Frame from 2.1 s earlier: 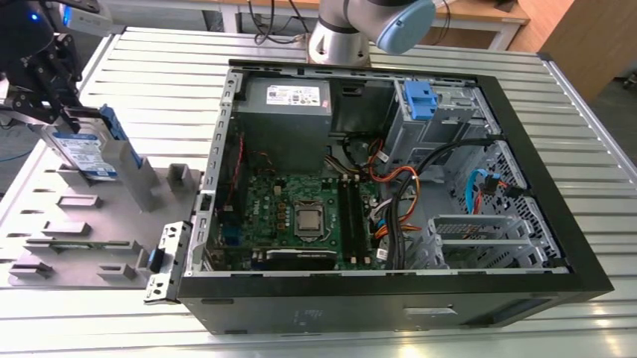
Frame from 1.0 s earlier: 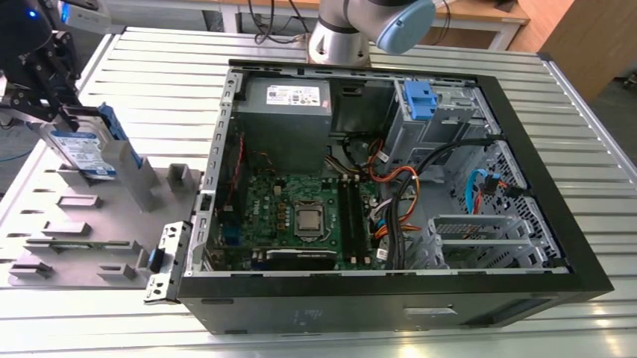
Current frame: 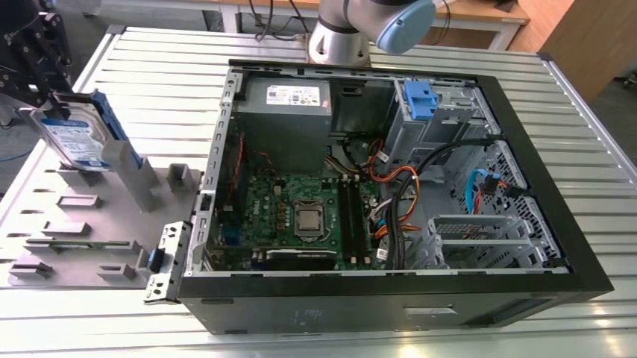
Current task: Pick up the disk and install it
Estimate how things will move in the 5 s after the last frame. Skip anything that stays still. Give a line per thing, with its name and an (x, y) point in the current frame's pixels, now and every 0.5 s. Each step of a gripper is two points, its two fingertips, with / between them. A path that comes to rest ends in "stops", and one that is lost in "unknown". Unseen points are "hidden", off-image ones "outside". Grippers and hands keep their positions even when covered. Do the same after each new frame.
hard disk in blue caddy: (83, 136) (83, 135) (83, 135) (83, 135) (80, 131) (75, 124) (71, 116) (66, 107) (62, 100) (59, 95) (56, 91)
gripper: (74, 115)/(65, 129) (74, 114)/(65, 128) (73, 114)/(65, 128) (73, 114)/(65, 128) (70, 110)/(62, 124) (66, 103)/(56, 117) (59, 95)/(50, 109) (52, 85)/(42, 99) (47, 77)/(36, 91) (41, 70)/(30, 84) (40, 68)/(29, 82)

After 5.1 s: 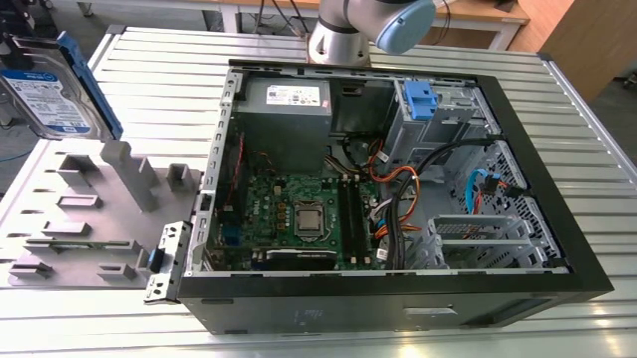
hard disk in blue caddy: (56, 91) (55, 90) (54, 89) (52, 85) (49, 80) (45, 74) (41, 68) (38, 64) (36, 61) (34, 58) (33, 55)
gripper: (40, 68)/(29, 82) (40, 67)/(29, 82) (38, 65)/(27, 80) (36, 61)/(24, 76) (31, 55)/(19, 69) (25, 47)/(12, 61) (21, 41)/(8, 55) (15, 33)/(2, 47) (10, 26)/outside stops

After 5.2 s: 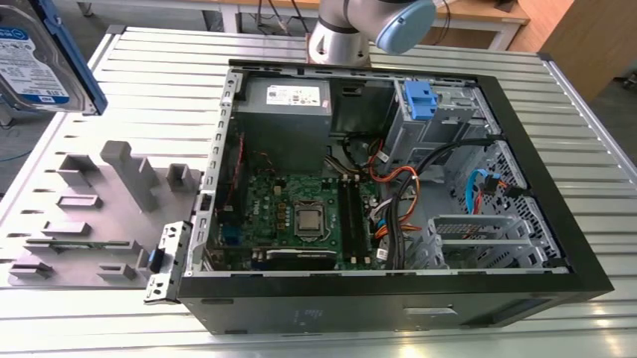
hard disk in blue caddy: (32, 54) (29, 49) (27, 45) (26, 44) (26, 43) (25, 42) (24, 40) (22, 37) (21, 35) (19, 31) (16, 27)
gripper: (9, 24)/outside (3, 17)/outside (2, 15)/outside (1, 14)/outside (1, 13)/outside (0, 13)/outside outside outside outside outside outside

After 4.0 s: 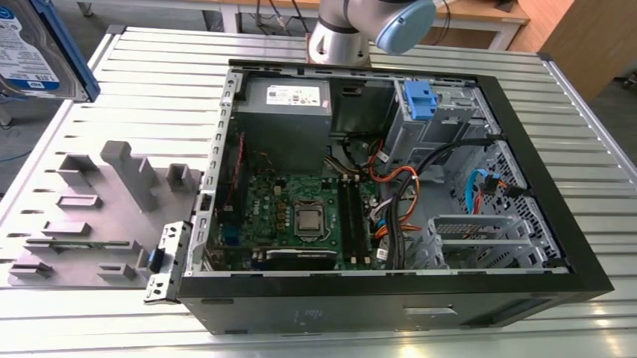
hard disk in blue caddy: (21, 35) (19, 31) (16, 27) (14, 23) (13, 21) (12, 19) (11, 18) (10, 16) (13, 16) (15, 15) (18, 15)

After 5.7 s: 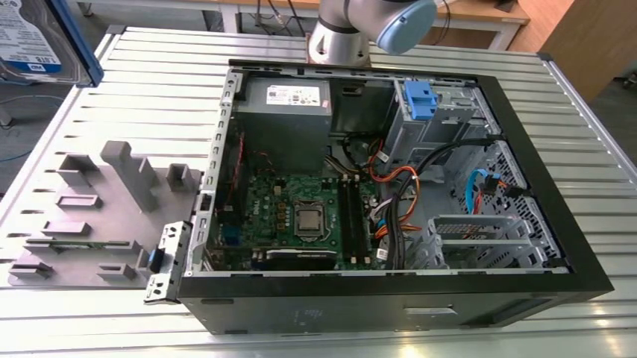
hard disk in blue caddy: (22, 15) (29, 16) (36, 17) (43, 17) (50, 17) (58, 17) (65, 18) (73, 18) (81, 19) (90, 19) (100, 19)

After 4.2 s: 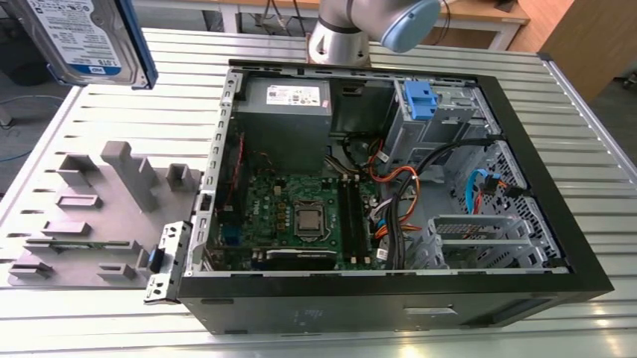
hard disk in blue caddy: (85, 19) (94, 19) (104, 19) (114, 20) (124, 20) (135, 20) (145, 21) (157, 22) (168, 22) (180, 23) (192, 23)

